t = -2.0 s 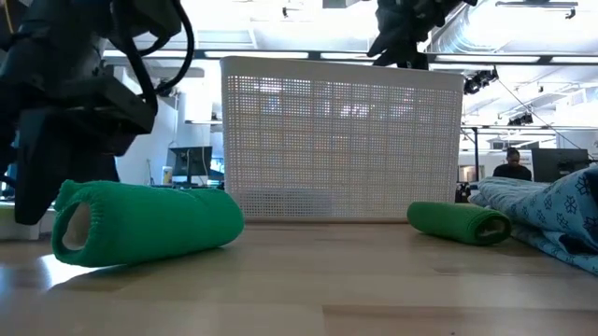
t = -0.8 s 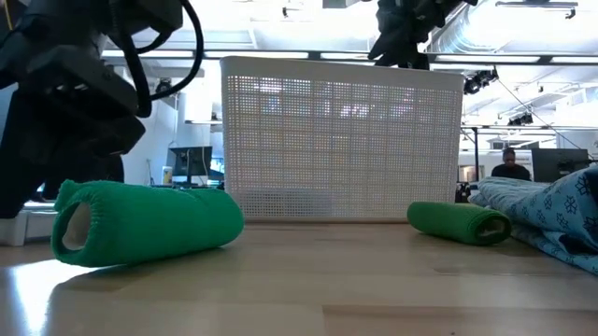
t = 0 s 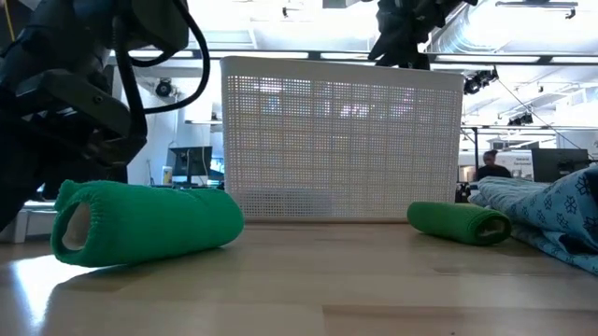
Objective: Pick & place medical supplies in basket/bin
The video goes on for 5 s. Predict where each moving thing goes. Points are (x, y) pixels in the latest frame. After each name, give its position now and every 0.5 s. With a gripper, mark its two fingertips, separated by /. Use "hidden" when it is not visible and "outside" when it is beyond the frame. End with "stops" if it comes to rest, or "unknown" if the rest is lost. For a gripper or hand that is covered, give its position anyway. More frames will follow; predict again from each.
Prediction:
white flat packet: (56, 220) (73, 175) (92, 65) (176, 25) (254, 19) (297, 79) hidden hidden hidden hidden hidden
robot's left gripper: outside outside (113, 68)/(141, 38) outside (253, 6)/outside (299, 80)/(313, 67) (290, 136)/(299, 137) (291, 157)/(295, 161) (286, 157)/(292, 163) (281, 132)/(289, 139) (294, 60)/(307, 57)
robot's right gripper: (369, 58)/(372, 68) (369, 58)/(372, 67) (368, 58)/(371, 67) (353, 53)/(357, 61) (351, 51)/(356, 60) (359, 58)/(364, 67) (370, 62)/(375, 71) (371, 63)/(377, 72) (372, 63)/(377, 72) (374, 68)/(380, 76) (359, 100)/(364, 104)

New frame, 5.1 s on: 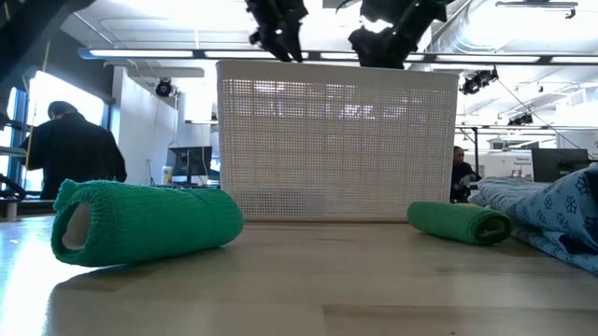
robot's left gripper: (289, 55)/(301, 51) (269, 11)/(277, 4) outside outside outside outside outside outside outside outside outside
robot's right gripper: (353, 101)/(356, 104) (339, 146)/(339, 146) (367, 194)/(367, 194) (348, 196)/(348, 196) (350, 205)/(350, 205) (332, 203)/(332, 203) (322, 186)/(322, 186) (334, 171)/(334, 171) (336, 147)/(337, 147) (340, 81)/(348, 88) (343, 22)/(349, 41)

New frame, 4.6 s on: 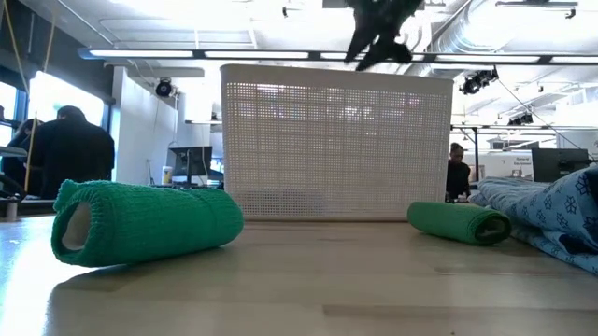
white mesh basket: (335, 144) (335, 144) (332, 145) (329, 146) (323, 147) stops
robot's right gripper: (344, 63)/(353, 72) (335, 29)/(343, 48) (309, 88)/(325, 100) (301, 93)/(318, 103) (293, 89)/(308, 100) (304, 35)/(315, 50) (394, 42)/(405, 55) (384, 67)/(403, 80) (407, 142)/(431, 154) (392, 156)/(420, 166) (427, 200)/(459, 211)

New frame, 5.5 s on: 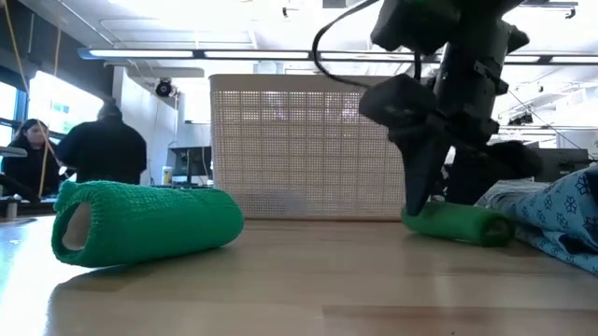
dark green bandage roll: (458, 223) (382, 121) (306, 19) hidden hidden hidden hidden hidden hidden hidden hidden
robot's left gripper: outside outside outside outside outside outside outside outside outside outside (190, 107)/(258, 52)
robot's right gripper: (415, 215)/(445, 228) (410, 190)/(425, 200) (297, 13)/(301, 23) (322, 109)/(328, 113) (338, 158)/(346, 160) (344, 173)/(354, 175) (332, 150)/(355, 159) (321, 49)/(339, 69) outside/(342, 9) outside outside

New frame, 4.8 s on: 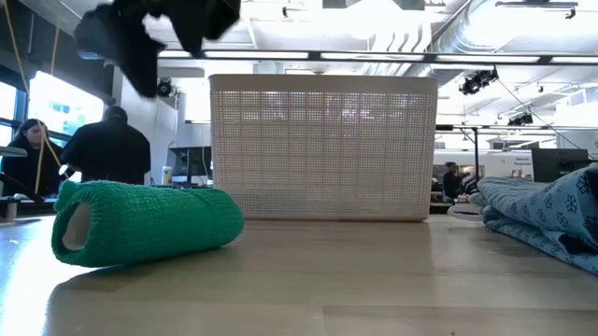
bright green bandage roll: (146, 223) (146, 223) (138, 223) (135, 213) (156, 174) hidden hidden hidden hidden hidden hidden
robot's left gripper: (148, 78)/(199, 28) (167, 164)/(235, 136) (167, 202)/(237, 179) (166, 204)/(213, 189) (254, 130)/(285, 106) outside (348, 65)/(356, 53) (348, 129)/(358, 121) (352, 138)/(363, 131) (348, 156)/(360, 150) (347, 158)/(374, 139)
robot's right gripper: outside outside outside outside outside outside outside outside/(440, 16) outside/(440, 16) outside/(436, 13) outside/(436, 13)

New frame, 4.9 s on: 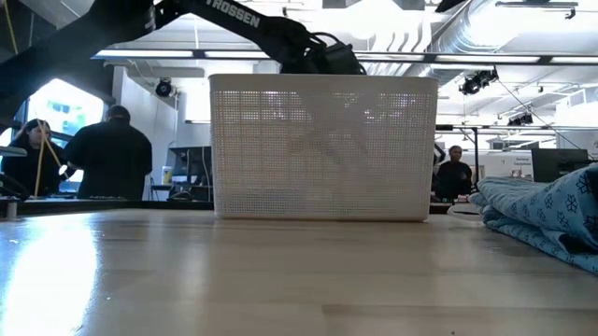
robot's left gripper: (345, 159)/(370, 144) (359, 112)/(387, 85) (346, 31)/outside outside outside outside outside stops
robot's right gripper: outside/(435, 12) outside/(492, 21) outside outside outside outside outside outside outside outside outside

